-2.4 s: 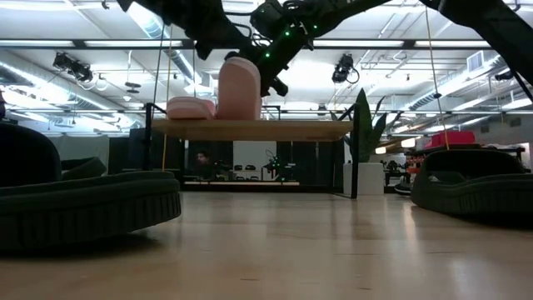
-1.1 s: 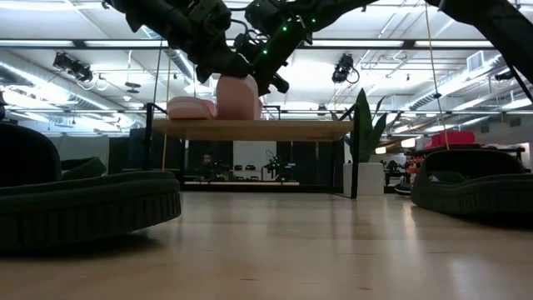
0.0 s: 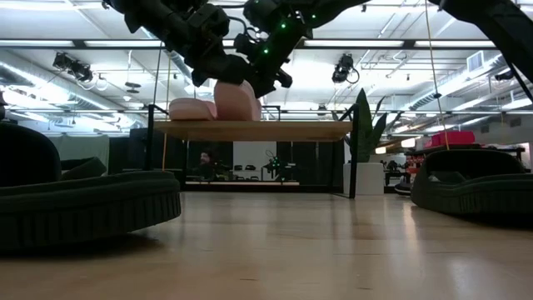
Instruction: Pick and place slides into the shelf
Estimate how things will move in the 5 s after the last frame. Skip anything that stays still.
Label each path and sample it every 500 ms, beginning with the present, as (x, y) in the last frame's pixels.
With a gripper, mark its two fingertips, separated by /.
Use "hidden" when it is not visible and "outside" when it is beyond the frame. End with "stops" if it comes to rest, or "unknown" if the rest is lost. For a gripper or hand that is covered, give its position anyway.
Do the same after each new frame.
pink slide: (237, 100) (237, 105) (236, 109) stops
black slide: (478, 184) (478, 184) (478, 184) (478, 184) (478, 184) (478, 184) (478, 184) (470, 170) (460, 151) (450, 133) (301, 13)
robot's left gripper: (242, 81)/(242, 80) (245, 97)/(245, 97) (240, 75)/(240, 75) (244, 107)/(244, 107) (241, 115)/(241, 115) (238, 52)/(238, 51) (113, 21)/(110, 17) (70, 1)/outside outside stops
robot's right gripper: (234, 100)/(244, 101) (242, 103)/(251, 102) (265, 63)/(273, 65) (278, 44)/(279, 44) (280, 36)/(280, 36) (327, 41)/(327, 41) (435, 89)/(435, 89) (475, 131)/(465, 124) (466, 171)/(462, 156) (424, 131)/(424, 129) (311, 4)/(311, 4)

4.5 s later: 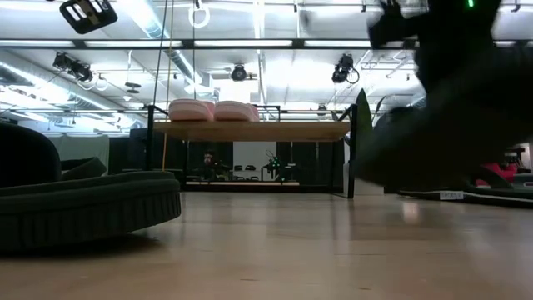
black slide: (450, 133) (301, 13) (316, 71) (324, 94) (327, 107) stops
robot's left gripper: outside outside outside (75, 2)/(73, 1) (75, 3)/(73, 0) (75, 3)/(73, 0) (76, 3)/outside (75, 3)/(73, 0) (74, 2)/(73, 1) (26, 1)/outside outside
robot's right gripper: (424, 131)/(424, 129) (311, 4)/(311, 4) (327, 69)/(328, 69) (331, 90)/(331, 90) (335, 103)/(335, 102) (331, 110)/(334, 106) (331, 111)/(335, 106) (324, 114)/(330, 110) (330, 97)/(337, 94) (303, 19)/(305, 29) outside

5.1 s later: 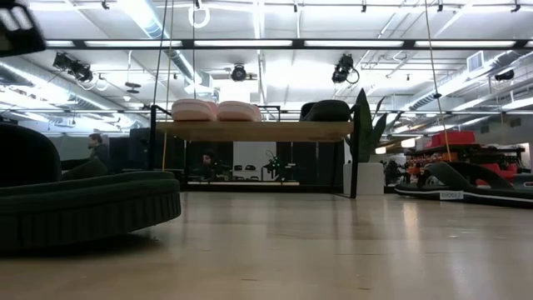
black slide: (73, 195) (73, 195) (73, 195) (73, 195) (73, 195) (71, 194) (58, 192) (54, 192) (52, 192) (52, 191) (45, 187)
robot's left gripper: outside (8, 76)/(6, 74) outside (11, 76)/(11, 76) outside (19, 146)/(8, 147) outside outside outside outside outside
robot's right gripper: outside outside outside (354, 29)/(349, 30) (354, 29)/(349, 30) (352, 29)/(347, 29) (346, 27)/(342, 27) (346, 27)/(342, 27) (345, 28)/(342, 28) stops

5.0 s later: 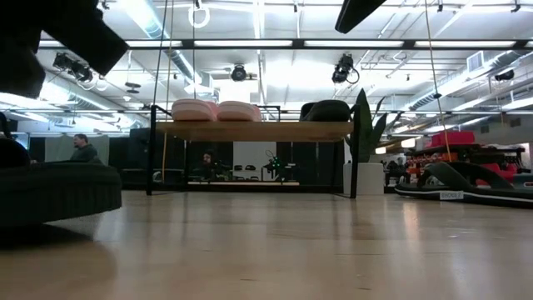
pink slide: (239, 111) (239, 111) (239, 111) (239, 111) (239, 111) (239, 111) (239, 111) (236, 111) (230, 111) (227, 110) (224, 109)
pink slide: (195, 110) (195, 110) (195, 110) (195, 110) (195, 110) (195, 110) (195, 110) (192, 110) (186, 109) (183, 109) (179, 108)
black slide: (325, 111) (325, 111) (325, 111) (325, 111) (325, 111) (325, 111) (323, 111) (318, 111) (313, 112) (311, 111) (309, 110)
black slide: (46, 187) (33, 185) (118, 142) (211, 95) (289, 59) (283, 84) (285, 97) (282, 102) (276, 103) (274, 102) (272, 101)
wooden shelf with black frame: (254, 142) (254, 142) (254, 142) (254, 142) (254, 142) (254, 142) (254, 142) (251, 142) (246, 142) (242, 141) (239, 141)
robot's left gripper: outside outside (52, 130)/(51, 131) (260, 21)/(260, 21) (281, 40)/(281, 41) (287, 69)/(287, 69) (286, 85)/(286, 85) (283, 90)/(283, 91) (272, 96)/(272, 99) (271, 93)/(271, 98) (272, 65)/(274, 69)
robot's right gripper: (343, 31)/(340, 30) (343, 31)/(340, 30) (356, 38)/(357, 36) (469, 33)/(464, 34) outside outside outside outside outside stops

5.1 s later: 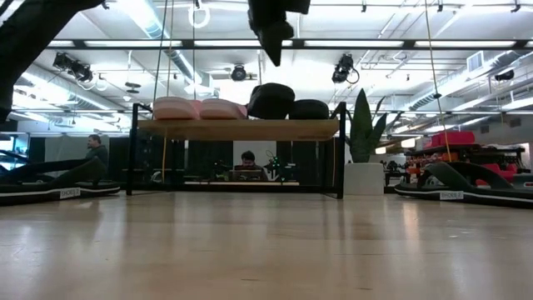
pink slide: (223, 109) (223, 109) (213, 110) (206, 110) (201, 109) stops
pink slide: (178, 108) (178, 108) (169, 109) (162, 109) stops
black slide: (308, 110) (308, 110) (298, 110) (291, 111) stops
black slide: (272, 101) (272, 101) (262, 102) (254, 103) (245, 107) stops
wooden shelf with black frame: (238, 141) (238, 141) (228, 141) (221, 141) stops
robot's left gripper: (274, 60)/(277, 65) (285, 78)/(285, 78) (282, 104)/(282, 104) (264, 106)/(264, 106) (251, 103)/(251, 103) (252, 100)/(252, 100) (250, 16)/(250, 15) outside outside outside outside
robot's right gripper: outside outside outside outside outside outside outside (488, 126)/(493, 121) (457, 128)/(464, 131) (440, 155)/(449, 156) (413, 176)/(422, 176)

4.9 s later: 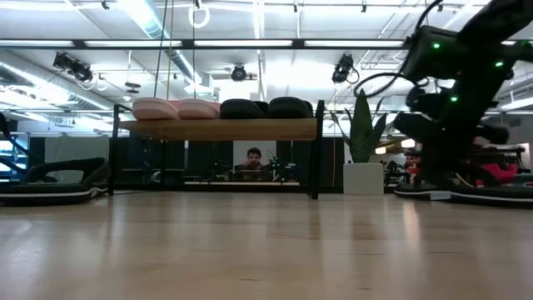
black flip-flop with white stripe: (468, 187) (452, 176) (436, 164) (421, 153) (315, 191) (293, 155) (306, 193) (292, 194) (289, 194) (273, 191) (261, 189)
robot's right gripper: (422, 175)/(431, 175) (418, 185)/(419, 185) (421, 142)/(422, 142) (368, 109)/(368, 109) (256, 160)/(259, 160) (249, 127)/(255, 129) (264, 166)/(270, 168) (288, 165)/(292, 167) (325, 161)/(325, 161) (333, 198)/(333, 198) (306, 207)/(306, 207)

